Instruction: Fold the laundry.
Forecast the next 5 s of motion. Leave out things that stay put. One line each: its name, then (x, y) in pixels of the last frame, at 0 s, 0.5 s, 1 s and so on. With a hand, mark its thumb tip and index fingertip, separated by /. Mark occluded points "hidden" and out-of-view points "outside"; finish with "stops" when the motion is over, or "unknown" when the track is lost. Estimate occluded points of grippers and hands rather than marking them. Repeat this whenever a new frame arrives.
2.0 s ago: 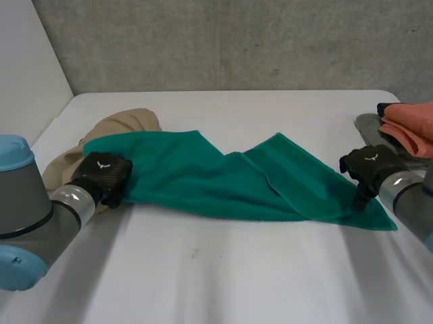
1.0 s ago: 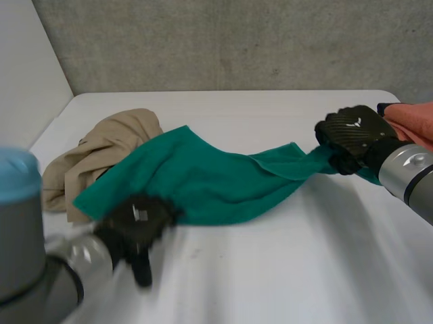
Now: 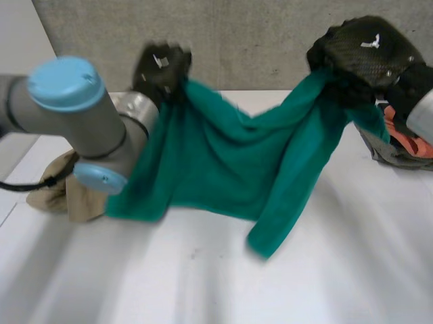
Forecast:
green towel: (240, 159) (247, 134) (244, 184) (244, 184) (245, 186) (247, 187) (252, 157) (261, 96) (264, 97) (249, 167) (244, 184)
left robot hand: (177, 96)/(184, 81) (185, 181)/(195, 159) (163, 194)/(187, 140) (154, 207)/(173, 177) (148, 181)/(159, 160) (158, 200)/(174, 170) (140, 134)/(148, 116) (121, 49)/(127, 34) (141, 96)/(146, 81) (152, 193)/(168, 141) (120, 184)/(131, 149)
right robot hand: (333, 95)/(318, 73) (326, 136)/(317, 122) (329, 194)/(318, 174) (332, 194)/(320, 175) (344, 180)/(332, 162) (341, 195)/(326, 176) (366, 146)/(352, 128) (391, 58)/(381, 38) (372, 100)/(362, 81) (360, 176)/(350, 158) (356, 199)/(345, 179)

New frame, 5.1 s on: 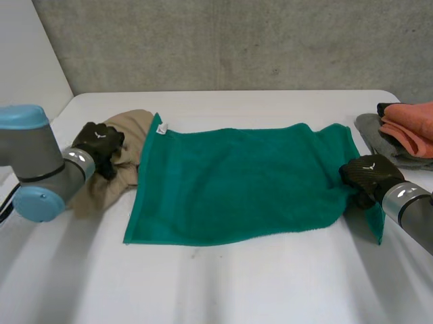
green towel: (244, 184) (242, 184) (242, 184) (242, 184) (246, 183) (254, 164) (246, 135) (233, 133) (232, 177) (234, 167) (223, 107)
tan garment: (100, 161) (32, 135) (47, 146) (50, 148) stops
left robot hand: (112, 176)/(120, 148) (20, 118)/(25, 103) (110, 197)/(131, 149) (138, 239)/(161, 195) (143, 225)/(155, 198) (113, 182)/(120, 165) (87, 112)/(92, 97) (96, 123)/(101, 109) (98, 205)/(106, 191) (76, 173)/(84, 159) (69, 70)/(73, 56)
right robot hand: (355, 200)/(344, 181) (349, 202)/(338, 182) (352, 199)/(340, 181) (352, 201)/(340, 181) (352, 203)/(339, 184) (373, 181)/(361, 162) (381, 121)/(369, 103) (355, 124)/(345, 107) (360, 192)/(344, 176) (389, 163)/(369, 144) (368, 86)/(357, 61)

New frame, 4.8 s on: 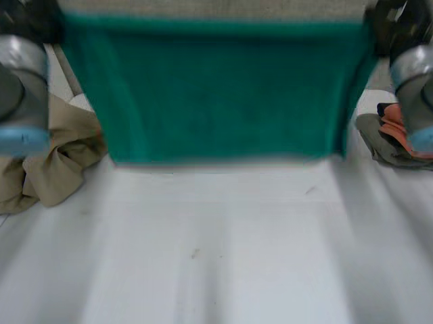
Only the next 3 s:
green towel: (221, 89) (226, 134) (229, 161) stops
left robot hand: (58, 37)/(62, 23) (85, 120)/(89, 106) (96, 161)/(101, 146) (96, 157)/(101, 142) stops
right robot hand: (377, 47)/(368, 26) (354, 143)/(339, 114) (348, 198)/(330, 166) (352, 203)/(332, 177) (341, 196)/(322, 174) (337, 185)/(322, 168) (337, 179)/(324, 167)

